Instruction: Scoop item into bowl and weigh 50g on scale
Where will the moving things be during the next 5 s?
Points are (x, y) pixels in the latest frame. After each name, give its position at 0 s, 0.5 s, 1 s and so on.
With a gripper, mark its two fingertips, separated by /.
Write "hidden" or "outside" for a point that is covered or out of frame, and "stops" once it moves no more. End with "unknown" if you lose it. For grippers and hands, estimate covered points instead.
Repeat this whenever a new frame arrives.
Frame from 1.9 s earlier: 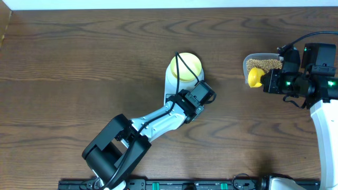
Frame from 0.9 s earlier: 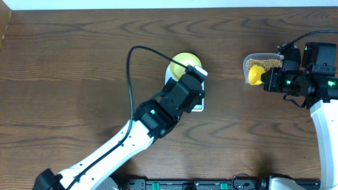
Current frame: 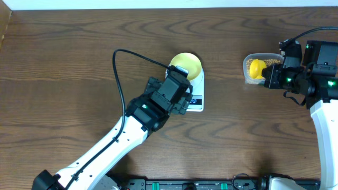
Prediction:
yellow scoop: (259, 70) (259, 70) (259, 70) (259, 70) (259, 70) (259, 70) (259, 70) (259, 70) (259, 70) (262, 65) (268, 50)
robot's left gripper: (159, 83)/(184, 95) (156, 84)/(179, 97) (154, 82)/(175, 98) (159, 77)/(180, 91) (160, 77)/(181, 92) (128, 89)/(149, 109) (139, 86)/(155, 107) (136, 77)/(153, 97) stops
robot's right gripper: (263, 71)/(263, 71) (263, 71)/(263, 71) (263, 72)/(263, 72) (263, 72)/(263, 72) (263, 72)/(263, 72) (263, 72)/(263, 72) (263, 72)/(263, 72) (263, 72)/(263, 72) (263, 72)/(263, 72) (265, 67)/(265, 67) (274, 45)/(274, 45)

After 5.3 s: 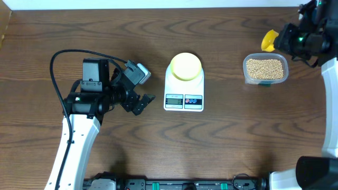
yellow scoop: (272, 41) (277, 54) (279, 58) (279, 58) (278, 59) (278, 60) (280, 61) (283, 62) (281, 63) (276, 66) (271, 67)
robot's right gripper: (277, 40)/(277, 40) (280, 55)/(280, 55) (282, 53)/(282, 53) (284, 51)/(284, 51) (276, 55)/(276, 55) (279, 57)/(279, 57) (278, 57)/(278, 57) (283, 57)/(283, 57) (280, 59)/(280, 59) (275, 64)/(275, 64) (266, 67)/(266, 67)

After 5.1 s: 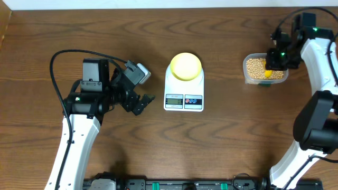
yellow scoop: (270, 68) (269, 69) (272, 68) (276, 67) (280, 64) (273, 58) (247, 56) (217, 52) (200, 55) (194, 62) (192, 61)
robot's right gripper: (267, 66)/(267, 66) (267, 71)/(267, 71) (271, 70)/(271, 70) (285, 69)/(285, 69) (289, 67)/(289, 67) (284, 63)/(284, 63) (255, 60)/(255, 60) (226, 53)/(226, 53) (205, 58)/(205, 58) (203, 63)/(203, 63) (198, 64)/(198, 64)

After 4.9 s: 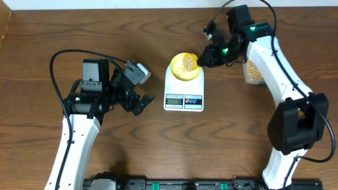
yellow scoop: (192, 62) (189, 58) (188, 56) (214, 55) (247, 54) (273, 56) (273, 68) (269, 67) (266, 68) (271, 65) (276, 61)
robot's right gripper: (198, 63)/(198, 63) (194, 62)/(194, 62) (193, 58)/(193, 58) (205, 49)/(205, 49) (257, 44)/(257, 44) (278, 59)/(278, 59) (276, 68)/(276, 68) (267, 69)/(267, 69) (264, 70)/(264, 70) (276, 69)/(276, 69) (287, 65)/(287, 65)

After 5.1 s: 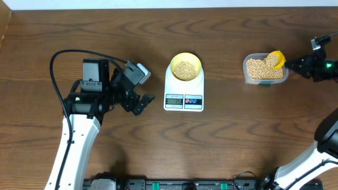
yellow scoop: (277, 61) (259, 51) (224, 49) (199, 57) (191, 58) (189, 57) (187, 56) (187, 56) (192, 49) (197, 42) (187, 44)
robot's right gripper: (286, 64)/(286, 64) (268, 55)/(268, 55) (233, 52)/(233, 52) (207, 60)/(207, 60) (197, 60)/(197, 60) (194, 57)/(194, 57) (192, 59)/(192, 59) (193, 61)/(193, 61) (196, 52)/(196, 52) (207, 41)/(207, 41) (195, 48)/(195, 48)

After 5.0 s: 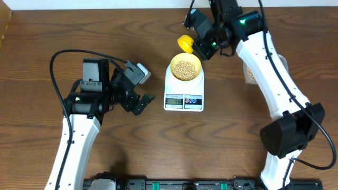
yellow scoop: (187, 44) (187, 50) (186, 55) (187, 59) (187, 62) (188, 62) (186, 63) (182, 65) (182, 65) (191, 58) (205, 46)
robot's right gripper: (195, 48)/(195, 48) (197, 53)/(197, 53) (192, 58)/(192, 58) (192, 61)/(192, 61) (193, 64)/(193, 64) (193, 65)/(193, 65) (192, 65)/(192, 65) (188, 71)/(188, 71) (187, 68)/(187, 68) (194, 60)/(194, 60) (215, 48)/(215, 48)

